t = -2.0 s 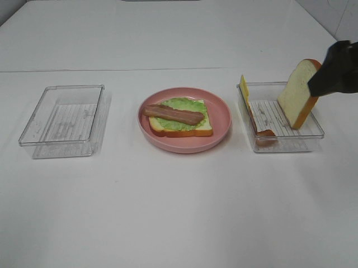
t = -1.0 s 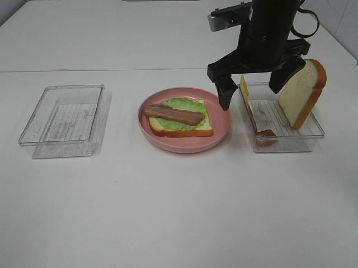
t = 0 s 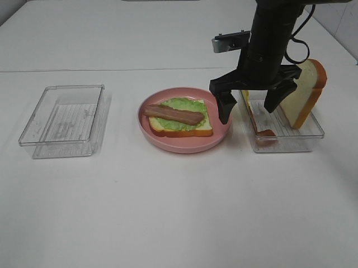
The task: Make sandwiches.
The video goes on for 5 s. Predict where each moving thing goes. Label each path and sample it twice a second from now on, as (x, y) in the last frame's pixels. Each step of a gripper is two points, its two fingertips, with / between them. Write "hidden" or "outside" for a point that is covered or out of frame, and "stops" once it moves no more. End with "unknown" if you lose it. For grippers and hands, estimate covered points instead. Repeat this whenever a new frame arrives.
bacon strip: (258, 128) (258, 128) (259, 128) (247, 98) (234, 68) (200, 62) (157, 93) (159, 113) (171, 112) (173, 111) (174, 113)
black robot gripper: (224, 124)/(269, 113) (229, 128)/(267, 117) (252, 125)/(256, 123) (246, 91)/(250, 90) (239, 58)/(243, 57) (204, 52)/(208, 50) (161, 83)/(165, 81) (173, 101)/(176, 99) (188, 100)/(192, 98) (190, 97)/(194, 94) (191, 81)/(211, 66)

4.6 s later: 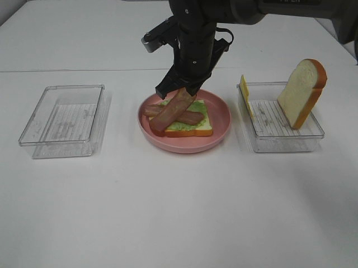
yellow cheese slice: (246, 96) (246, 96) (246, 96) (246, 96) (246, 96) (246, 96) (246, 96) (246, 96) (246, 96) (248, 96) (237, 88)
black robot gripper: (191, 96)/(194, 94) (191, 78)/(215, 59) (197, 62)/(238, 31) (223, 56)/(267, 31) (231, 58)/(277, 45) (223, 80)/(266, 67) (218, 96)/(259, 84) (222, 100)/(256, 90) (235, 97)/(251, 92) (244, 95)/(249, 92) (234, 86)/(238, 83)

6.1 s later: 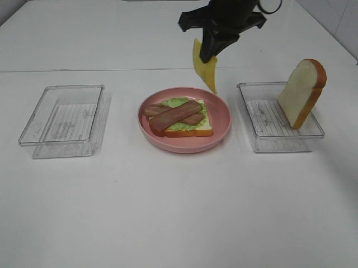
yellow cheese slice: (205, 66) (147, 98) (162, 107) (173, 109) (176, 113) stops
black robot gripper: (204, 63)/(208, 60) (148, 95)/(152, 92) (165, 103)/(168, 100) (182, 102)/(186, 99) (168, 112)/(204, 91) (209, 66)/(251, 44) (265, 31)/(310, 15) (310, 28)/(356, 23) (301, 52)/(349, 50) (285, 85)/(326, 84) (290, 90)/(319, 85)

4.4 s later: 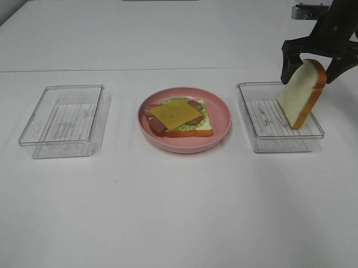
white bread slice: (302, 93) (302, 93) (304, 88) (314, 31) (255, 24) (201, 54) (190, 72) (179, 90) (172, 106) (178, 110) (180, 112)
black robot gripper: (285, 84)/(328, 83) (288, 92)/(321, 85) (299, 85)/(312, 83) (309, 26)/(324, 24) (250, 15)/(265, 15) (197, 50)/(211, 50) (187, 67)/(201, 67) (177, 85)/(191, 85) (167, 99)/(189, 100) (180, 93)/(217, 91) (212, 66)/(251, 57)

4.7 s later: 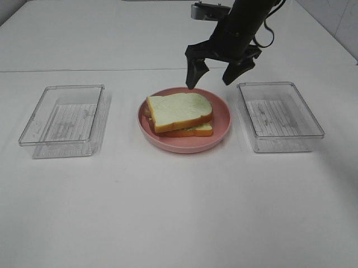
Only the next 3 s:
black robot gripper: (190, 89)/(227, 84) (226, 51)/(268, 39) (281, 61)/(333, 44) outside outside outside outside

